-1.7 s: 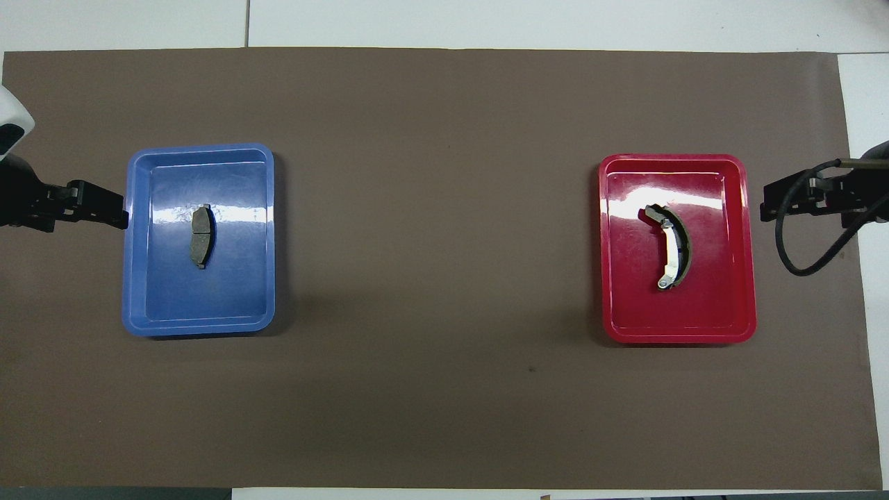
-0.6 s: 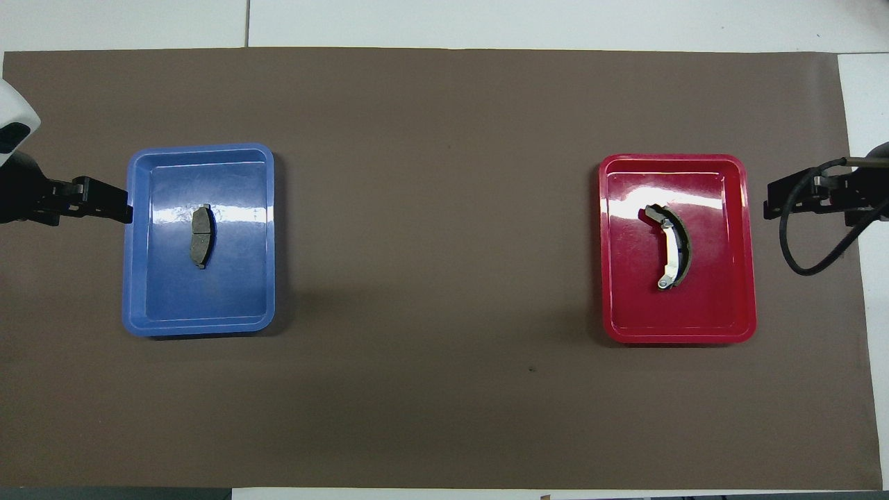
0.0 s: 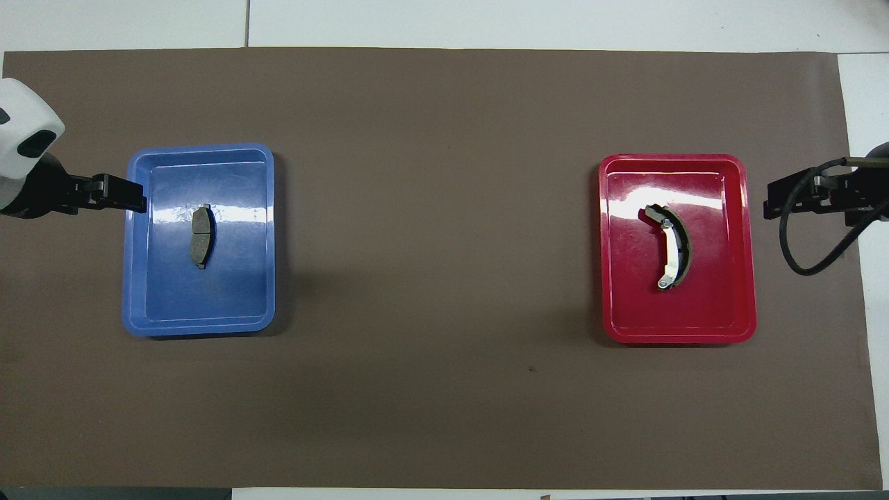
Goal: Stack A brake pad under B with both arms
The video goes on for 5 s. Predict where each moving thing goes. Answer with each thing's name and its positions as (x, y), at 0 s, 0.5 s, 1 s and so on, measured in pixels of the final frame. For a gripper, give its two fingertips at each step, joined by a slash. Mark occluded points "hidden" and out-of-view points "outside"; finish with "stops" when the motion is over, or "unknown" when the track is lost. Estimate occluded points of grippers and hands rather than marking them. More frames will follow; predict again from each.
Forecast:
small dark brake pad: (201, 236) (201, 236) (201, 236) (200, 235) (197, 230) (277, 224) (384, 230) (425, 234) (433, 235) stops
curved black and silver brake shoe: (670, 246) (670, 246) (670, 246) (670, 246) (670, 246) (670, 246) (670, 246) (667, 246) (658, 240) (607, 222) (516, 214)
robot's left gripper: (135, 201)/(69, 204) (184, 220)/(131, 222) (210, 234)/(162, 236) (212, 233)/(177, 234) (200, 229)/(180, 230) (281, 211)/(259, 213) (392, 220)/(371, 222) (441, 232)/(421, 232) (440, 216)/(393, 219) (296, 200)/(239, 209) (153, 202)/(85, 215)
robot's right gripper: (849, 216)/(772, 209) (849, 216)/(772, 209) (849, 216)/(772, 209) (824, 205)/(752, 199) (731, 219)/(677, 218) (704, 239)/(656, 242) (701, 240)/(655, 245) (685, 242)/(661, 245) (680, 240)/(659, 243) (621, 216)/(598, 219) (517, 207)/(494, 209)

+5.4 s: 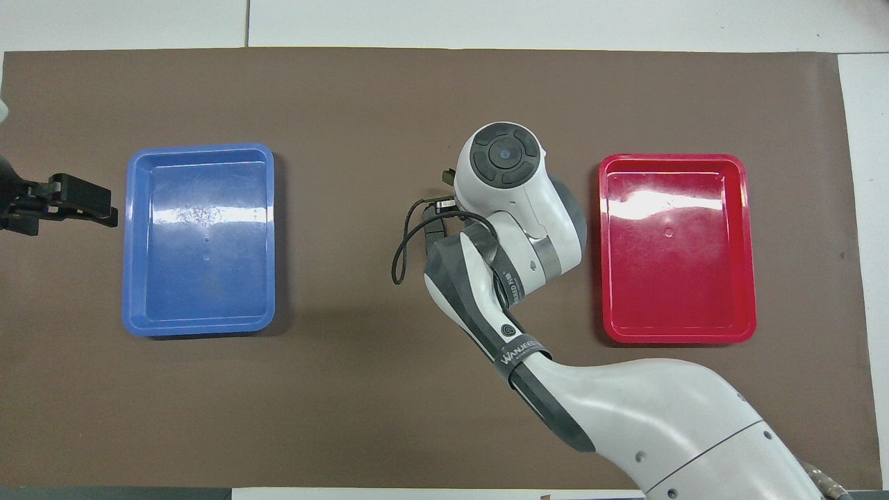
curved black and silver brake shoe: (469, 215) (440, 228) stops
robot's left gripper: (103, 216)/(28, 225) (99, 230)/(23, 237) (91, 233)/(14, 238) (95, 236)/(18, 241) (88, 235)/(11, 240) (85, 230)/(8, 236) stops
robot's right gripper: (485, 209)/(462, 211) (459, 219)/(437, 223) (460, 220)/(438, 223) (460, 221)/(438, 225) (460, 222)/(438, 225) (459, 223)/(437, 226) (475, 214)/(427, 221) (620, 167)/(562, 163) (730, 211)/(667, 203) (800, 246)/(735, 237) (859, 247)/(789, 237)

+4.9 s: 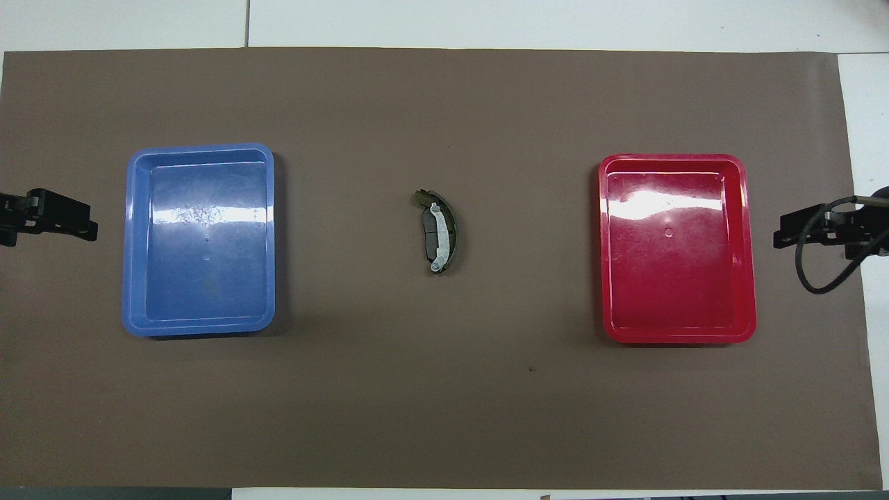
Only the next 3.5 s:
robot's right gripper: (848, 250)/(780, 240) outside/(828, 212) (879, 205)/(799, 201) (866, 209)/(787, 207) stops

